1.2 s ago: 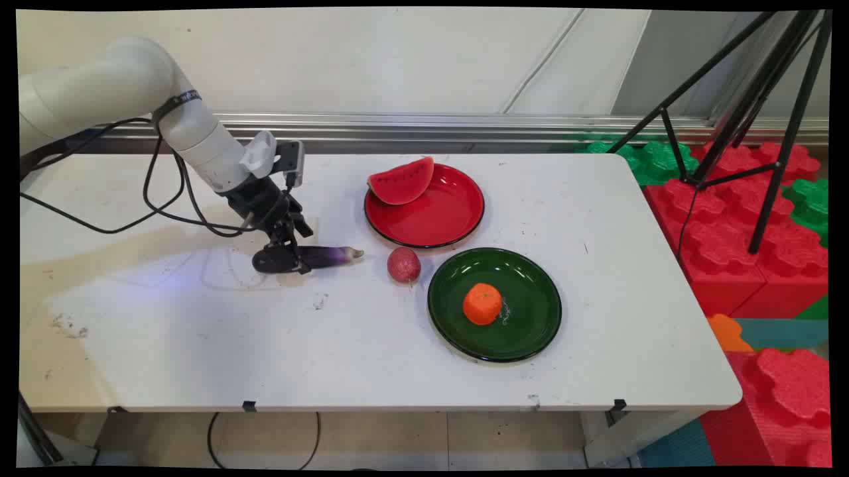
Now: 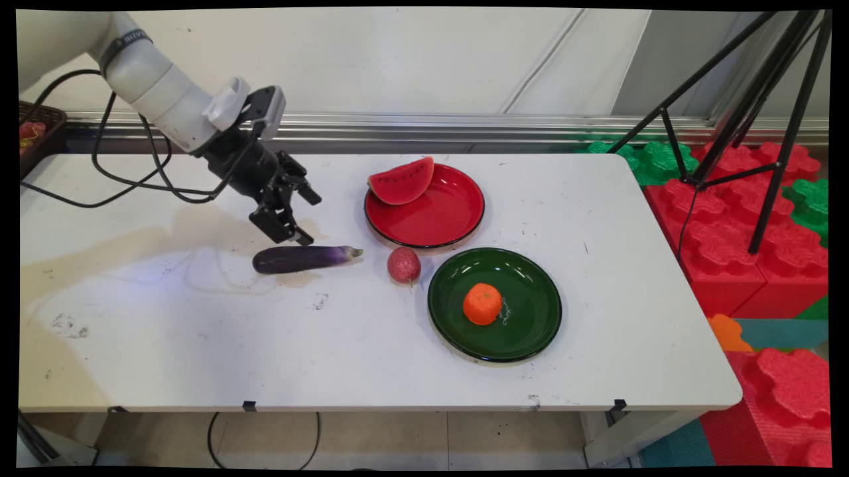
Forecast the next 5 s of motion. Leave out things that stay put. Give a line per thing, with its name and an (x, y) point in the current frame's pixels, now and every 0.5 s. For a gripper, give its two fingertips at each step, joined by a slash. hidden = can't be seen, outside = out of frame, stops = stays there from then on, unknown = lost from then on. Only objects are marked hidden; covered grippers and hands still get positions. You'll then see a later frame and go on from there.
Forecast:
orange fruit: (483, 303) (483, 303) (483, 303) (483, 303) (483, 303) (483, 303) (483, 303) (483, 303) (484, 304) (482, 296) (475, 281)
black two-finger gripper: (309, 242)/(317, 201) (333, 244)/(342, 200) (362, 254)/(372, 208) (397, 271)/(406, 225) (432, 288)/(439, 242) (450, 306)/(457, 259) (462, 323)/(470, 276) (474, 330)/(481, 284) (480, 323)/(482, 288) (480, 315)/(479, 279) (474, 301)/(472, 264)

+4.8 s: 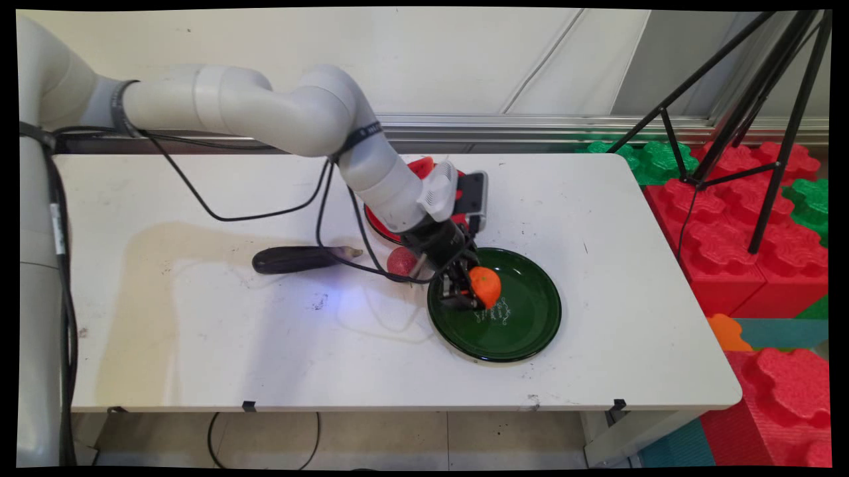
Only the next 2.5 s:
orange fruit: (480, 288) (468, 271) (438, 254) (375, 248) (324, 258) (302, 273)
black two-finger gripper: (479, 307)/(476, 270) (468, 292)/(465, 255) (436, 276)/(432, 238) (372, 270)/(371, 231) (320, 280)/(321, 240) (299, 293)/(300, 254)

